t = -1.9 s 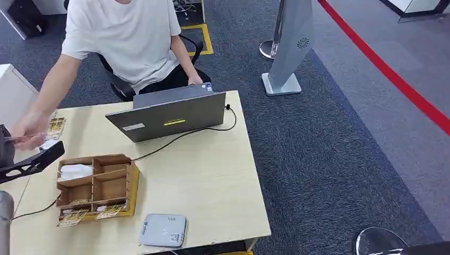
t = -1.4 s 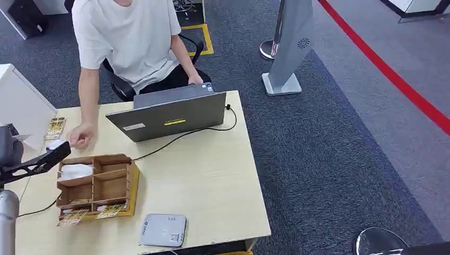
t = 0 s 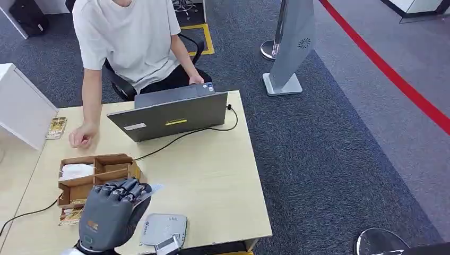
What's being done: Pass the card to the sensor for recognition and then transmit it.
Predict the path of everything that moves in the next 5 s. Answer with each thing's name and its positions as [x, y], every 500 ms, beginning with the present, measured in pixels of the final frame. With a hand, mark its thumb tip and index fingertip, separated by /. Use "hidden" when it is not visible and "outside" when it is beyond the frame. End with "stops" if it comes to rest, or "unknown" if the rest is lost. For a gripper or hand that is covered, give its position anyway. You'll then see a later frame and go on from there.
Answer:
white ID card: [150, 192] [159, 202] [162, 213] [162, 226] [160, 232] [157, 223] [139, 173] [92, 141] [46, 109] [18, 87] [54, 102]
robot hand: [146, 193]/[143, 187] [160, 203]/[159, 195] [166, 213]/[165, 206] [168, 226]/[167, 218] [166, 232]/[166, 225] [163, 224]/[163, 216] [139, 177]/[137, 168] [91, 147]/[88, 137] [43, 116]/[40, 105] [7, 93]/[0, 80] [44, 129]/[36, 108]
human hand on the left: [75, 145]/[79, 146] [74, 144]/[78, 146] [75, 144]/[79, 146] [75, 144]/[79, 146] [75, 144]/[79, 147] [76, 144]/[80, 146] [72, 139]/[76, 141] [49, 118]/[53, 122] [25, 97]/[29, 103] [15, 83]/[19, 91] [51, 98]/[50, 105]

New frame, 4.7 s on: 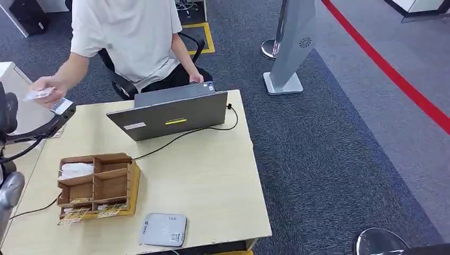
white ID card: [39, 94] [65, 108] [91, 122] [90, 120] [90, 118] [94, 120] stops
robot hand: [11, 95]/[0, 80] [67, 152]/[60, 126] [123, 209]/[120, 173] [123, 220]/[119, 178] [94, 230]/[81, 186] [84, 236]/[70, 194] [91, 228]/[76, 187] [97, 225]/[84, 184] [102, 224]/[90, 182] [106, 223]/[95, 181] [106, 223]/[95, 181]
human hand on the left: [34, 89]/[36, 98] [62, 104]/[59, 109] [90, 118]/[83, 120] [90, 117]/[82, 119] [89, 116]/[85, 120] stops

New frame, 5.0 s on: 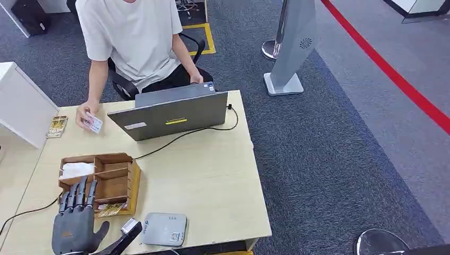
robot hand: [106, 223]/[95, 181] [106, 223]/[95, 181] [106, 223]/[95, 181] [107, 222]/[95, 180] [108, 222]/[96, 180] [109, 221]/[98, 179] [110, 220]/[99, 178] [111, 220]/[100, 179] [113, 220]/[102, 179] [113, 221]/[103, 179] [110, 216]/[106, 200]

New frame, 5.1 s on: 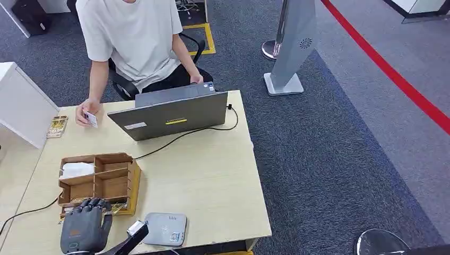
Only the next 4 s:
white ID card: [90, 118] [89, 124] [91, 123] [94, 128] [96, 132] [96, 132] [98, 130] [106, 126] [111, 125]
yellow printed card: [111, 210] [112, 210] [110, 199] [83, 162] [9, 112] hidden [82, 113] [94, 117] [89, 120]
robot hand: [109, 215]/[107, 206] [110, 213]/[108, 206] [106, 201]/[106, 193] [76, 167]/[77, 158] [5, 122]/[4, 113] [0, 139]/[0, 122] [15, 161]/[6, 127] [35, 191]/[15, 142] outside
human hand on the left: [85, 111]/[86, 122] [91, 114]/[82, 123] [91, 113]/[82, 123] [89, 116]/[82, 125] [45, 116]/[49, 125] [19, 112]/[17, 122] [86, 115]/[78, 117] [100, 122]/[90, 126] [94, 123]/[84, 129]

